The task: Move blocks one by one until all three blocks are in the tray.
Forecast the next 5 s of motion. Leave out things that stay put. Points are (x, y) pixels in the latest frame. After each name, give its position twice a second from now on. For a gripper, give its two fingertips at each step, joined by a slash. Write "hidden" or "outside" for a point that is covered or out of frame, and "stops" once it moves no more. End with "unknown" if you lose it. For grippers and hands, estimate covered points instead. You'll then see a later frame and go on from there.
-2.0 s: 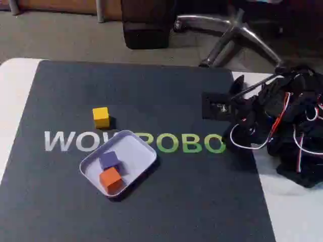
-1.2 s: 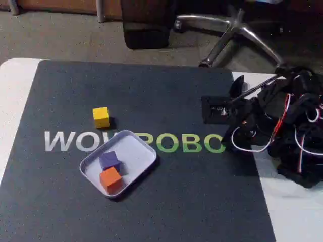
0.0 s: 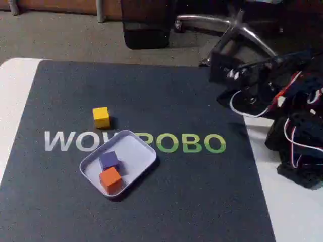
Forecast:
gripper: (217, 101)/(217, 101) (217, 84)/(217, 84) (186, 87)/(185, 87) (145, 95)/(145, 96) (125, 98)/(124, 99) (112, 93)/(111, 96) (103, 104)/(103, 108) (105, 105)/(104, 115) (102, 104)/(101, 125) (101, 97)/(99, 116) (99, 106)/(99, 127)

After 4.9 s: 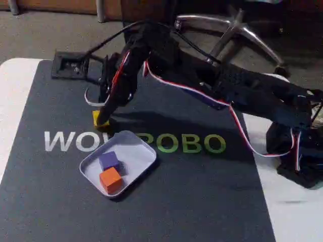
yellow cube: (101, 118) (102, 116) (102, 112) (101, 107) (100, 101) (106, 97) (122, 98) (137, 99) (145, 102) (140, 108) (135, 130)
gripper: (99, 102)/(98, 123) (99, 106)/(99, 127) (100, 107)/(100, 118) (102, 102)/(100, 113) (100, 98)/(100, 109) (97, 87)/(96, 99) (117, 73)/(114, 84) (142, 92)/(144, 104) (141, 98)/(144, 110) (136, 105)/(140, 116) (133, 106)/(144, 135)

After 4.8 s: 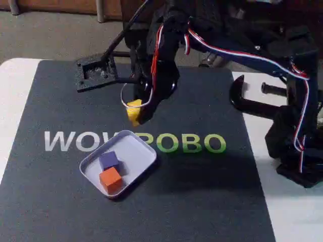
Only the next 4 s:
yellow cube: (137, 112) (131, 157) (129, 166) stops
purple cube: (110, 163) (99, 167) stops
gripper: (134, 107)/(139, 122) (133, 104)/(146, 141) (144, 101)/(154, 131) (188, 93)/(194, 105) (210, 110)/(213, 117) (221, 139)/(223, 142) (223, 163)/(223, 164) (230, 173)/(231, 173) (227, 166)/(227, 166)

